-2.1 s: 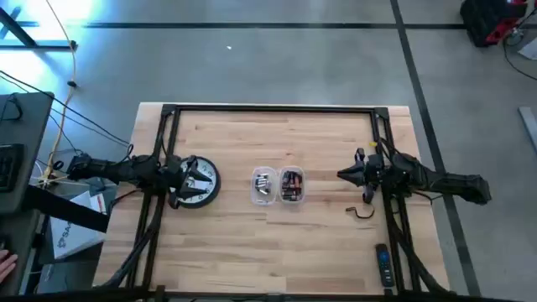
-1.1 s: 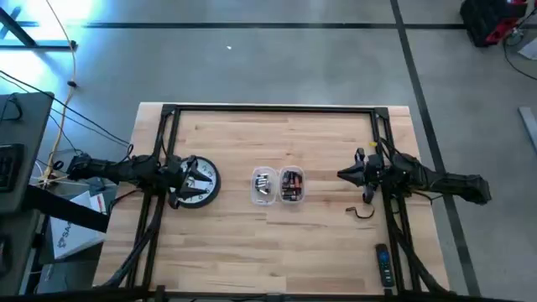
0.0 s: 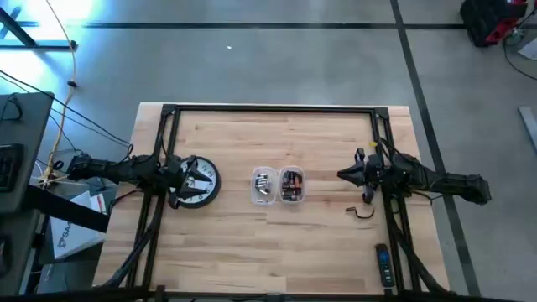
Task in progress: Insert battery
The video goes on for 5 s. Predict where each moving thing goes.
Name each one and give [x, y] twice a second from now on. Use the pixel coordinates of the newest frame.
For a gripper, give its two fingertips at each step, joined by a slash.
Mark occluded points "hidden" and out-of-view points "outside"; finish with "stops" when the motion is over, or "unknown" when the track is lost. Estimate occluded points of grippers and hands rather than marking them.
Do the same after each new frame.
right gripper: [337, 175]/[337, 173] [337, 175]/[337, 173] [337, 175]/[337, 173] [337, 175]/[337, 173] [337, 174]/[337, 171] [337, 168]/[337, 165] [336, 172]/[337, 166] [336, 180]/[337, 168] [354, 194]/[352, 179] [364, 204]/[359, 185] [356, 205]/[350, 187]

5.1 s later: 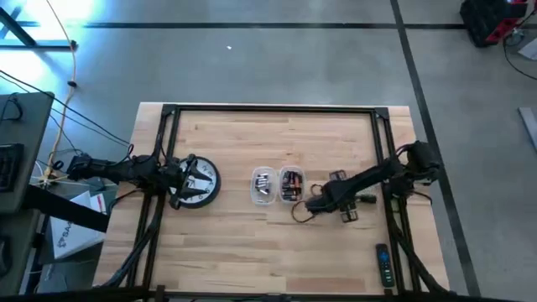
black battery holder with wire lead: [360, 200] [357, 200] [356, 200] [356, 200] [334, 179] [320, 163] [307, 160] [297, 161] [292, 158] [291, 155] [290, 154]
left gripper: [207, 192]/[212, 180] [208, 180]/[212, 169] [209, 159]/[208, 150] [209, 157]/[207, 148] [212, 167]/[211, 155] [220, 167]/[217, 156] [232, 160]/[228, 151] [250, 157]/[245, 147] [251, 162]/[246, 153] [252, 161]/[247, 152] [255, 159]/[250, 149]
right gripper: [352, 205]/[346, 187] [352, 201]/[353, 193] [352, 201]/[355, 195] [352, 201]/[355, 195] [331, 181]/[333, 174] [315, 165]/[318, 159] [301, 159]/[303, 153] [287, 159]/[289, 153] [283, 155]/[285, 149] stops

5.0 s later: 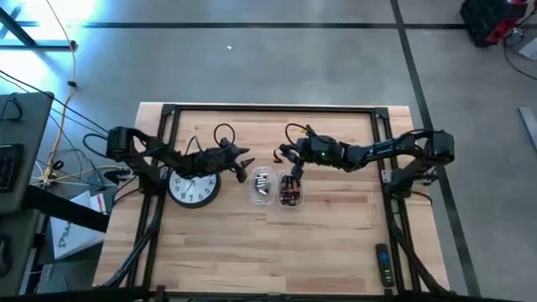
left gripper: [255, 159]/[250, 149] [239, 160]/[235, 151] [237, 165]/[234, 156] [236, 171]/[232, 160] stops

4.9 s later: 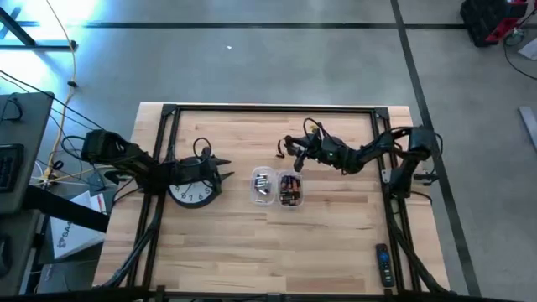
right gripper: [284, 146]/[285, 138] [283, 149]/[284, 141] [284, 147]/[285, 139] [286, 143]/[287, 135] [288, 142]/[289, 133] [290, 143]/[292, 132] [291, 143]/[295, 130] [294, 143]/[299, 128] [298, 145]/[302, 129] stops

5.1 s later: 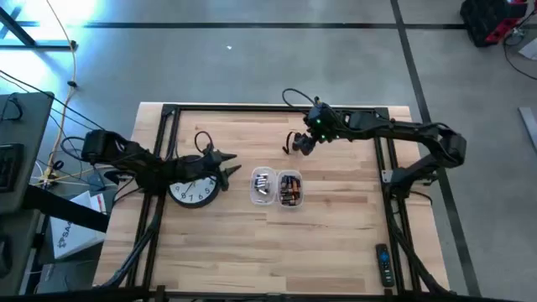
black battery holder with wire lead: [295, 142] [295, 142] [295, 142] [295, 141] [295, 140] [295, 139] [294, 138] [294, 137] [294, 138] [282, 146] [274, 151]
left gripper: [242, 165]/[237, 155] [261, 146]/[255, 137] [288, 145]/[283, 135] [298, 144]/[294, 133] [297, 142]/[294, 133] [297, 141]/[294, 133] [296, 139]/[294, 134] [295, 138]/[294, 134] [296, 139]/[294, 136] [284, 147]/[282, 144] [277, 152]/[275, 149]
right gripper: [300, 144]/[305, 130] [297, 141]/[301, 132] [298, 142]/[302, 132] [300, 143]/[304, 133] [299, 142]/[303, 132] [299, 141]/[303, 132] [299, 140]/[303, 131] [299, 141]/[303, 131] [301, 143]/[305, 133] [296, 153]/[299, 145] [286, 155]/[289, 148]

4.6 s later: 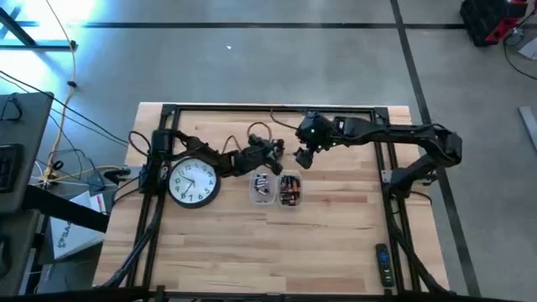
black battery holder with wire lead: [279, 148] [273, 152] [268, 155] [265, 155] stops
left gripper: [281, 149]/[279, 146] [276, 153]/[274, 149] [270, 155]/[269, 152] [267, 155]/[266, 151] stops
right gripper: [294, 155]/[298, 148] [284, 155]/[287, 149] [274, 154]/[276, 149] [268, 156]/[269, 148] [267, 161]/[267, 148] [266, 161]/[267, 148] [265, 160]/[266, 149] [264, 158]/[266, 151] [270, 160]/[271, 153] stops

